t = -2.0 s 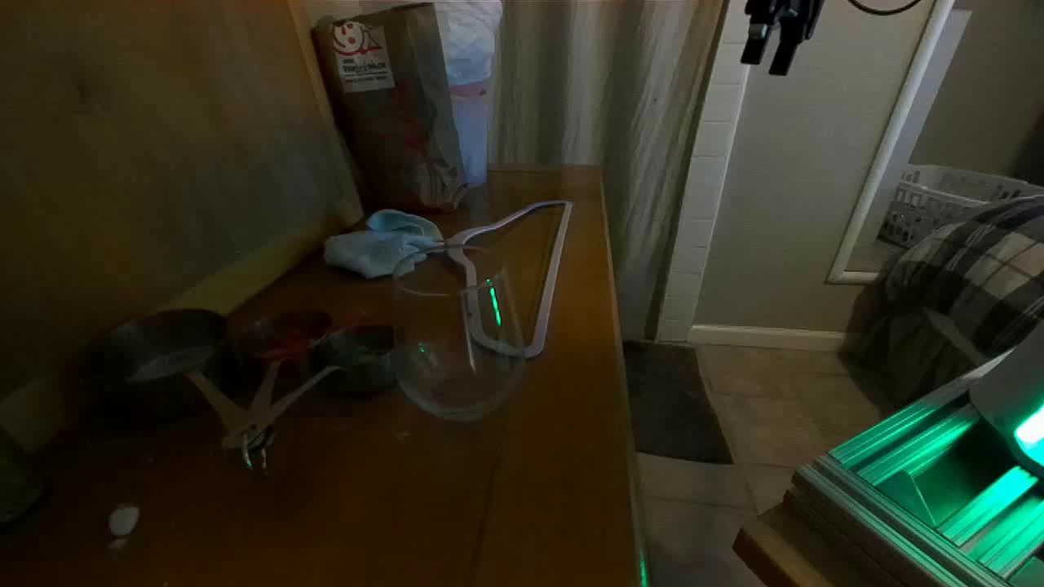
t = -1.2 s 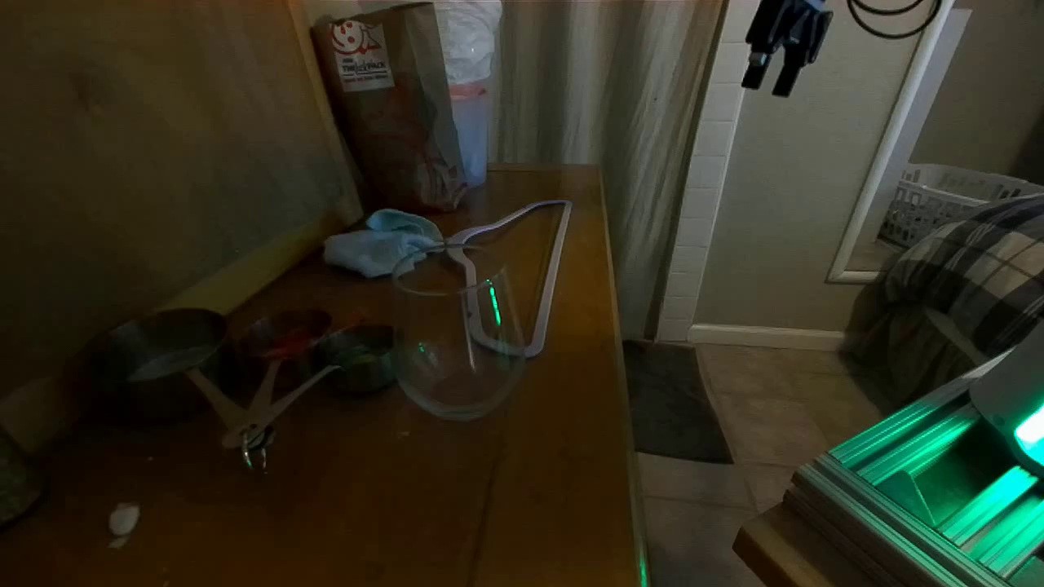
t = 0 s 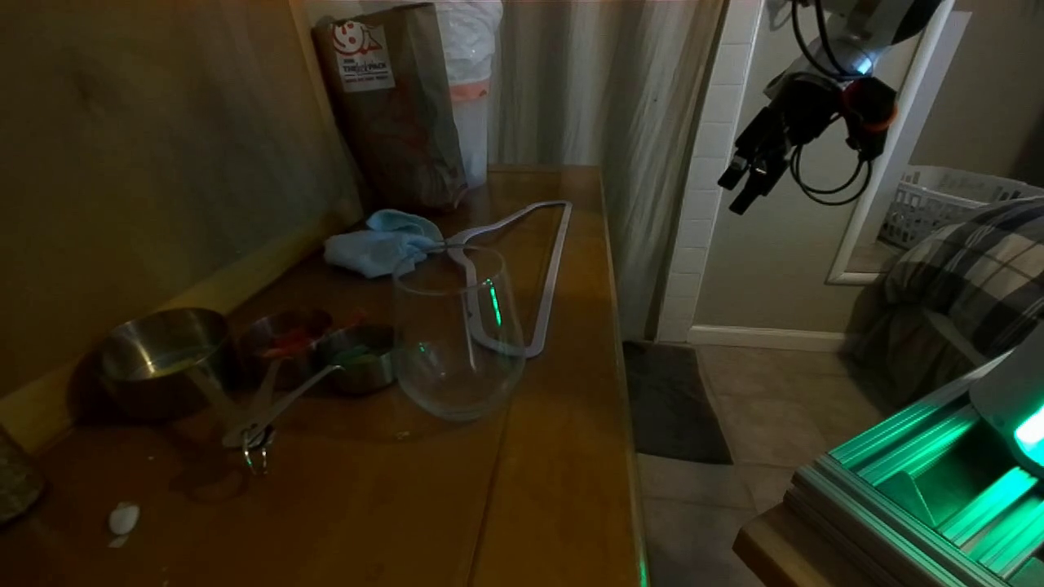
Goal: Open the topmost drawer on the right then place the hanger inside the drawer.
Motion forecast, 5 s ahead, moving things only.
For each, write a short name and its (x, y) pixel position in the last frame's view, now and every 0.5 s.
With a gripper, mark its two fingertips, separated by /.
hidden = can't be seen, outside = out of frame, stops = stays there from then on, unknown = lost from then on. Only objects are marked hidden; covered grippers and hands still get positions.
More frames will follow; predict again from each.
gripper: (737, 212)/(727, 189) (743, 226)/(732, 201) (700, 272)/(694, 243) (679, 311)/(671, 282) (672, 314)/(666, 283) (643, 334)/(644, 299) (635, 339)/(642, 301) (631, 339)/(639, 300) (631, 339)/(638, 301) (632, 345)/(638, 307) (616, 348)/(620, 310)

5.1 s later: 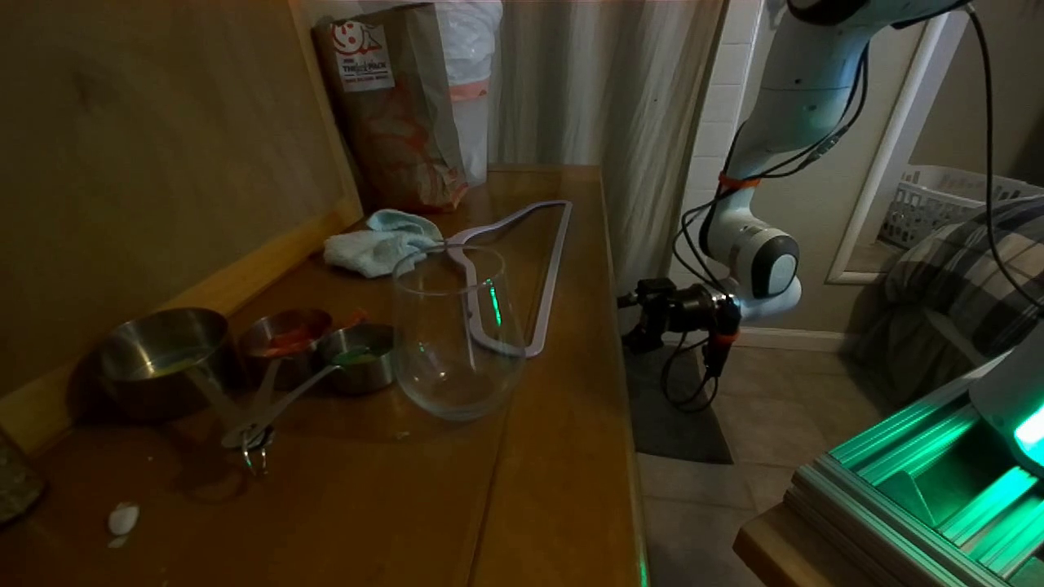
gripper: (613, 346)/(617, 309) (603, 344)/(606, 307) (604, 350)/(607, 313) (602, 353)/(603, 322) (599, 343)/(601, 322) (605, 342)/(607, 322) (629, 343)/(629, 323) (655, 345)/(654, 324) (663, 345)/(661, 325) (695, 337)/(689, 311) (715, 317)/(700, 290)

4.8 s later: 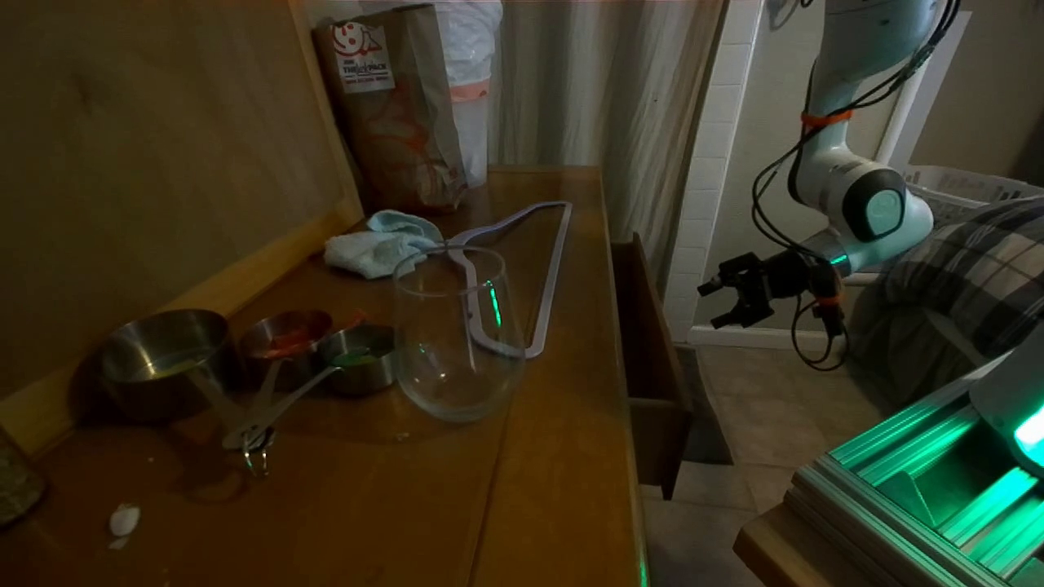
gripper: (714, 325)/(702, 295) (710, 303)/(689, 285) (710, 289)/(687, 276) (689, 279)/(671, 274) (664, 227)/(649, 237) (648, 204)/(641, 221) (624, 187)/(627, 210) (623, 189)/(626, 211) (575, 158)/(586, 183) (525, 150)/(543, 173) (514, 210)/(539, 231)

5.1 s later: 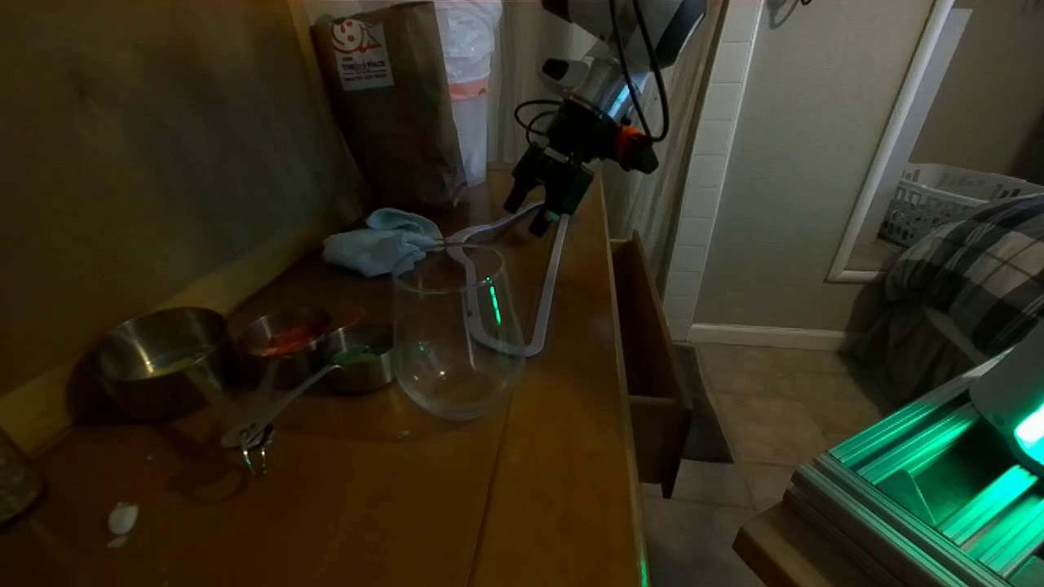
white clothes hanger: (512, 266) (509, 265) (507, 264) (507, 264) (488, 262) (480, 261) (480, 261) (479, 260) (476, 255) (475, 246) (475, 236)
gripper: (512, 214)/(536, 235) (496, 215)/(520, 236) (481, 207)/(502, 229) (476, 221)/(490, 236) (477, 226)/(481, 230) (476, 222)/(481, 228) (469, 212)/(486, 229) (464, 215)/(482, 232) (463, 223)/(470, 230) (465, 223)/(469, 227) (467, 207)/(471, 210)

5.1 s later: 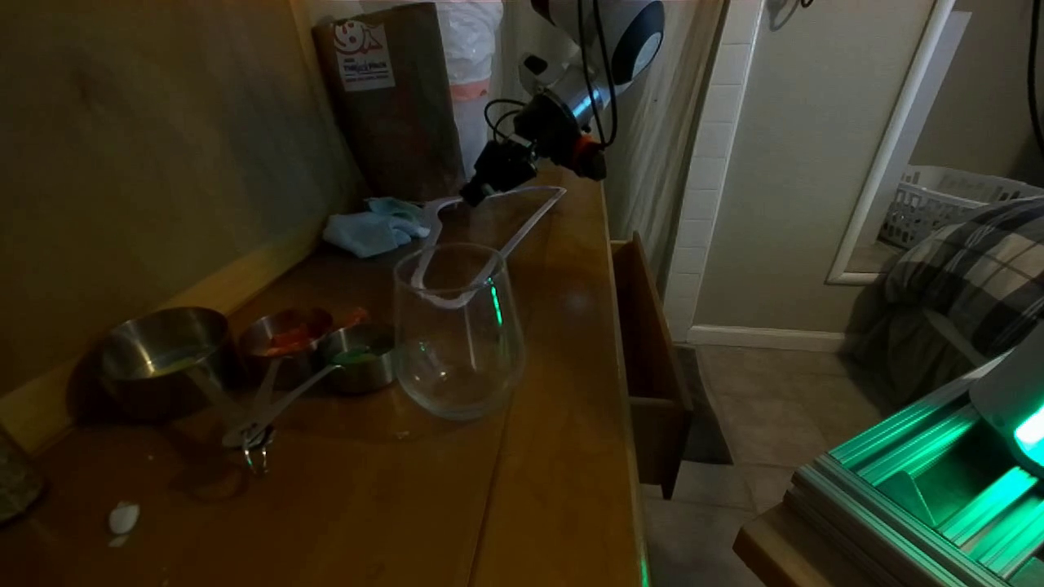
white clothes hanger: (475, 235) (526, 217) (577, 200) (646, 211) (659, 215) (654, 199) (651, 187) (666, 210) (656, 229) (648, 244) (664, 245)
gripper: (468, 201)/(472, 205) (486, 169)/(492, 172) (534, 152)/(542, 156) (591, 158)/(601, 163) (598, 160)/(609, 165) (592, 143)/(602, 149) (601, 137)/(611, 142) (617, 169)/(625, 173) (614, 189)/(622, 193) (610, 203)/(617, 207) (630, 213)/(638, 217)

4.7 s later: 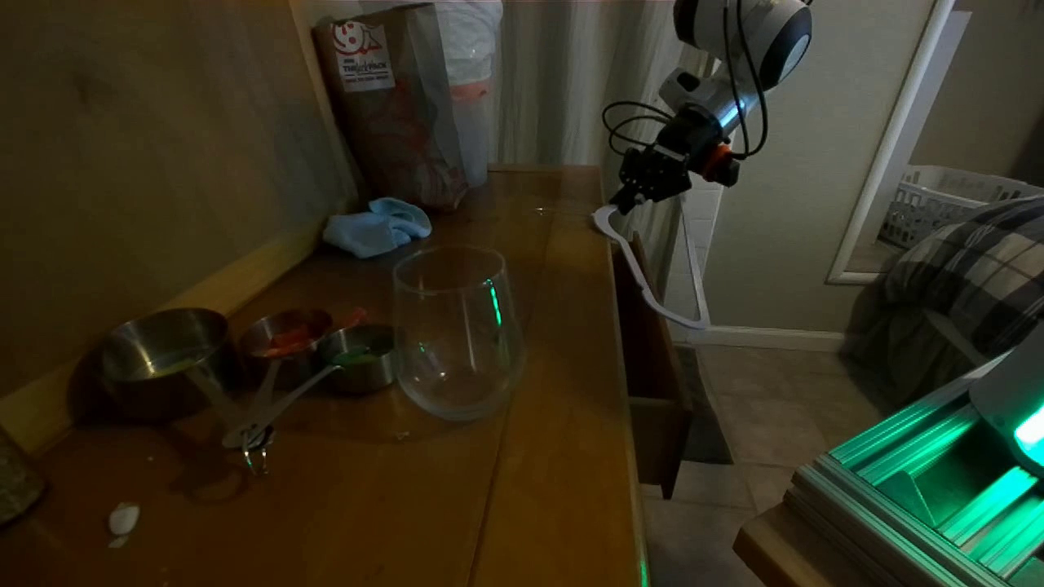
white clothes hanger: (648, 249) (678, 241) (712, 228) (737, 211) (744, 205) (737, 214) (710, 232) (678, 252) (654, 264) (631, 276) hidden
gripper: (616, 209)/(623, 213) (639, 206)/(647, 210) (661, 182)/(670, 185) (690, 168)/(699, 171) (703, 179)/(711, 181) (711, 191)/(717, 192) (686, 209)/(691, 211) (649, 225)/(653, 228) (628, 237)/(630, 241) (614, 251)/(616, 255) (608, 253)/(613, 264)

